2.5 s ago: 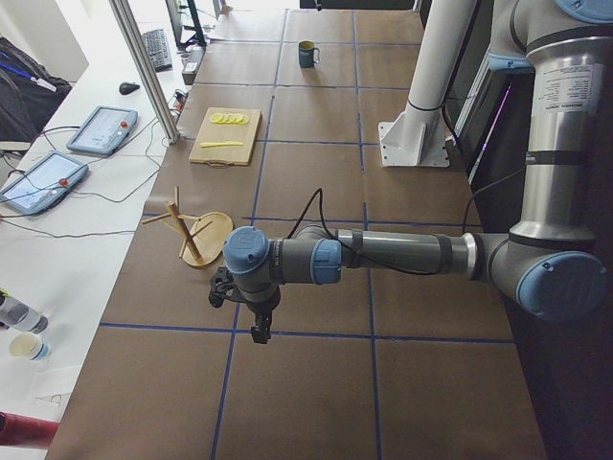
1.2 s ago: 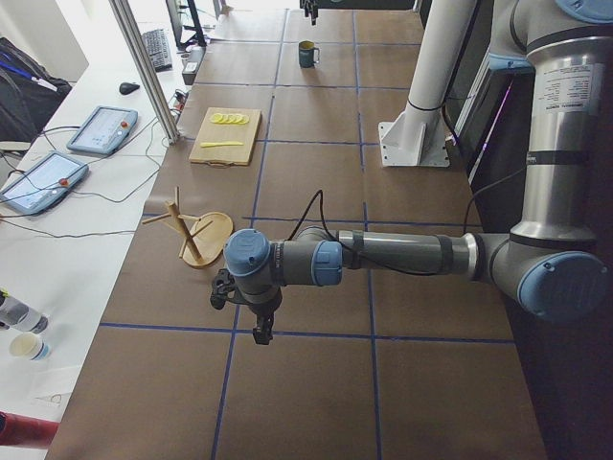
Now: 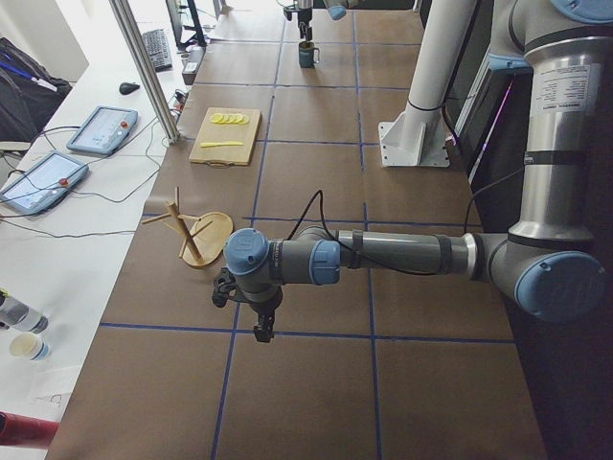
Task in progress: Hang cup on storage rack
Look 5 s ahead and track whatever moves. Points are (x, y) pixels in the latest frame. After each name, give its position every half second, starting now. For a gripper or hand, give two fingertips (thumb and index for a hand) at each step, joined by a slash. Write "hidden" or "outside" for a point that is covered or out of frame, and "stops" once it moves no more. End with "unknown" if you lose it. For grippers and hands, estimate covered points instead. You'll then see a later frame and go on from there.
dark teal cup with yellow interior: (307, 54) (307, 54) (307, 54) (305, 54) (299, 58) (301, 77) (302, 96) (304, 114) (305, 127) (306, 134) (306, 134)
green-handled reacher tool: hidden hidden hidden hidden hidden hidden hidden hidden hidden (103, 55) (114, 61)
robot's right gripper: (307, 48)/(301, 39) (307, 53)/(302, 45) (304, 52)/(303, 51) (302, 51)/(302, 51) (297, 55)/(297, 55) (296, 74)/(296, 73) (298, 95)/(298, 94) (306, 111)/(306, 110) (309, 127)/(309, 127) (309, 132)/(313, 128) (303, 126)/(315, 116)

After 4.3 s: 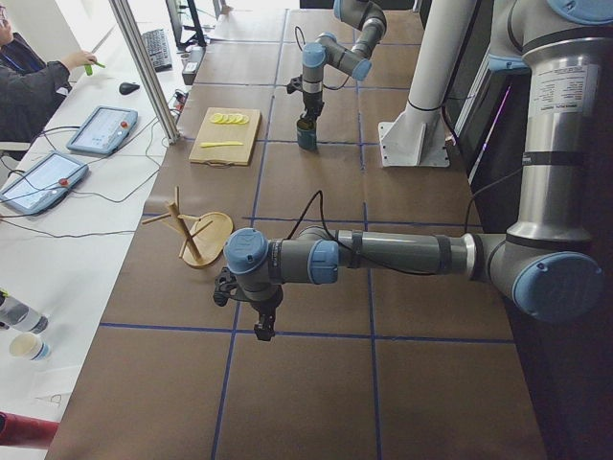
green-handled reacher tool: (97, 52) (112, 60) stops
hand on the left: (92, 54)/(97, 60) (104, 61)/(111, 68) (76, 54)/(82, 59) (50, 47)/(56, 50) outside outside outside outside outside outside outside
robot's left gripper: (271, 334)/(279, 301) (271, 334)/(278, 300) (270, 333)/(278, 300) (271, 327)/(280, 295) (268, 322)/(278, 291) (256, 309)/(268, 279) (248, 298)/(262, 269) (241, 275)/(259, 250) (254, 222)/(276, 205) (277, 183)/(297, 169) (297, 157)/(316, 147)
robot's right gripper: (310, 130)/(311, 129) (306, 132)/(315, 124) (300, 112)/(311, 101) (284, 74)/(290, 64) (287, 36)/(288, 26) (306, 14)/(304, 5) (326, 8)/outside stops

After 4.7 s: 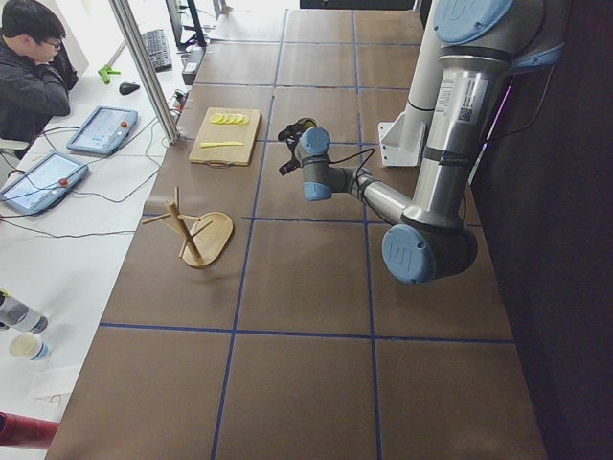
dark teal cup with yellow interior: (306, 134) (306, 134) (306, 134) (306, 134) (306, 134) (306, 130) (304, 124) (292, 115) (269, 118) (245, 111) (221, 105)
robot's left gripper: (287, 171)/(306, 159) (303, 151)/(321, 142) (310, 147)/(327, 138) (306, 147)/(322, 139) (306, 145)/(320, 138) (310, 143)/(314, 141) (309, 134)/(313, 132) (302, 126)/(304, 122) (284, 122)/(284, 117) (259, 110)/(256, 105) (235, 98)/(230, 94)

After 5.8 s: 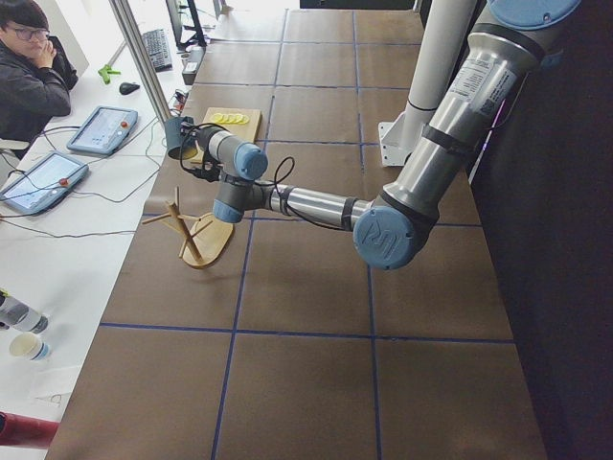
dark teal cup with yellow interior: (180, 138) (180, 151) (181, 165) (181, 175) (182, 182) (181, 188) (180, 195) stops
robot's left gripper: (191, 127)/(185, 126) (190, 148)/(184, 146) (193, 159)/(187, 158) (193, 165)/(187, 164) (194, 176)/(188, 175) (194, 184)/(187, 184) (200, 189)/(182, 187) (206, 188)/(179, 184) (217, 172)/(190, 166) (230, 178)/(209, 158) (224, 202)/(215, 173)

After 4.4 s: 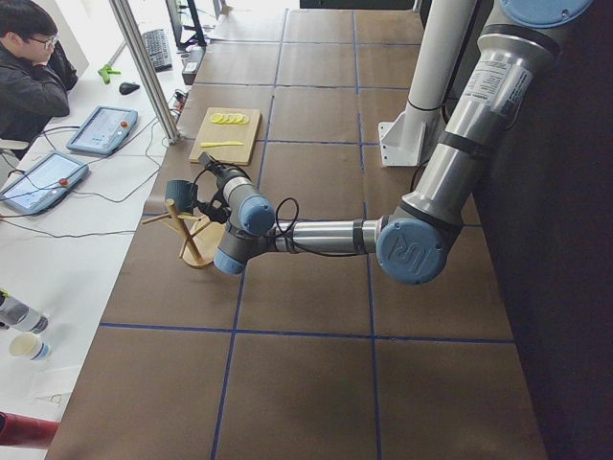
robot's left gripper: (229, 175)/(207, 157) (225, 199)/(215, 171) (219, 229)/(220, 199) (209, 256)/(217, 226) (192, 286)/(207, 258) (174, 311)/(198, 287) (200, 330)/(220, 301) (251, 348)/(262, 313) (271, 354)/(279, 318) stops

